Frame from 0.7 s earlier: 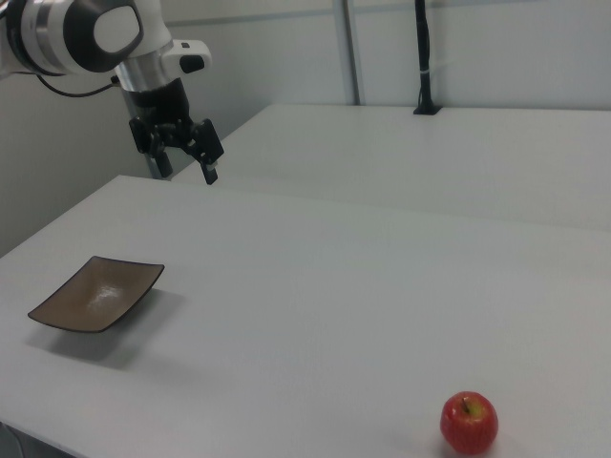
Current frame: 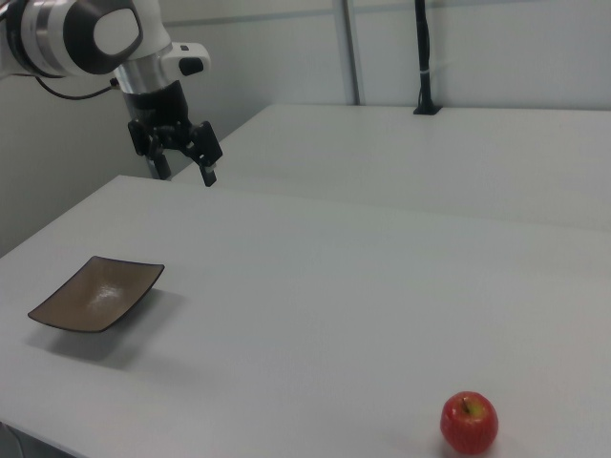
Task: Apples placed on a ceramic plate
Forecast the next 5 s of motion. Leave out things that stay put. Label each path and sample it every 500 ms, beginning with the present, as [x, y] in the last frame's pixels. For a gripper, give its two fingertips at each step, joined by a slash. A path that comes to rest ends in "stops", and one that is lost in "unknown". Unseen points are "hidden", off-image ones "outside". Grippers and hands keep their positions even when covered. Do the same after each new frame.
red apple: [469, 423] [469, 423] [469, 423] [469, 423] [469, 423] [469, 423] [468, 423] [466, 423] [413, 364] [353, 298] [287, 239]
gripper: [211, 184]/[169, 179] [219, 184]/[177, 179] [243, 195]/[193, 196] [304, 211]/[250, 212] [415, 264]/[355, 265] [471, 349]/[408, 348] [492, 390]/[429, 390] [498, 419]/[436, 422] [494, 425]/[443, 427] [441, 344]/[391, 348] [316, 241]/[268, 245]

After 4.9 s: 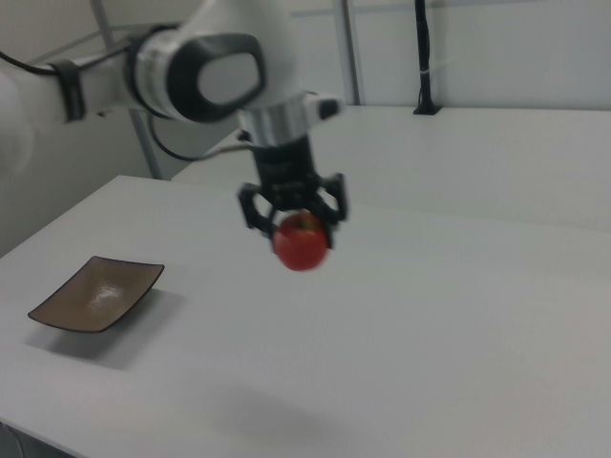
red apple: [301, 240] [200, 226] [99, 212] [86, 248] [88, 273] [94, 287] stops
gripper: [334, 249]/[286, 253] [217, 213]/[175, 216] [123, 218]/[89, 219] [99, 252]/[70, 250] [111, 285]/[85, 284] [112, 291]/[86, 290] [116, 287]/[85, 287] [105, 241]/[74, 241] [107, 189]/[80, 180] [167, 188]/[141, 176] [209, 191]/[169, 182]

